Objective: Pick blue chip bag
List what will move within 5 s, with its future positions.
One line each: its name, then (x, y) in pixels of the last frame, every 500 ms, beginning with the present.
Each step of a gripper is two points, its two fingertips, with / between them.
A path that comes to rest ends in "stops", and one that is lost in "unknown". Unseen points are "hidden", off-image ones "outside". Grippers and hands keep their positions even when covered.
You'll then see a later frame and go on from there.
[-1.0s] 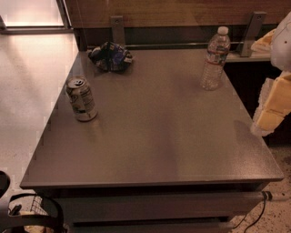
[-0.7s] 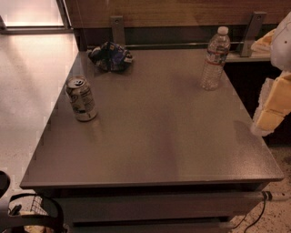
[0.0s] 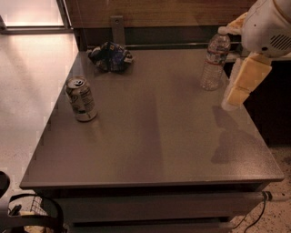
robot gripper: (228, 107)/(226, 29) (202, 91)/(204, 18) (183, 84)/(188, 14) (170, 83)/(178, 15) (156, 82)/(168, 17) (151, 78)/(162, 19) (142, 74)/(153, 20) (134, 72)/(147, 24) (124, 73)/(137, 29) (115, 75)/(127, 34) (110, 73)/(121, 40)

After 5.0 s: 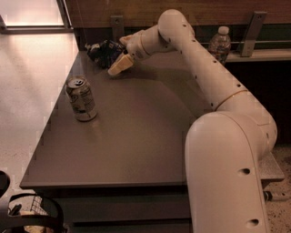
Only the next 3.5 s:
blue chip bag: (107, 55) (104, 56) (100, 58) (99, 58) (99, 57) (98, 49) (98, 42) (97, 36)
robot gripper: (110, 73)/(121, 40) (109, 65)/(115, 47) (110, 61)/(111, 52) (109, 60)/(111, 52) (109, 60)/(110, 51) (109, 52)/(111, 42) (109, 45)/(111, 34) (109, 40)/(111, 28)

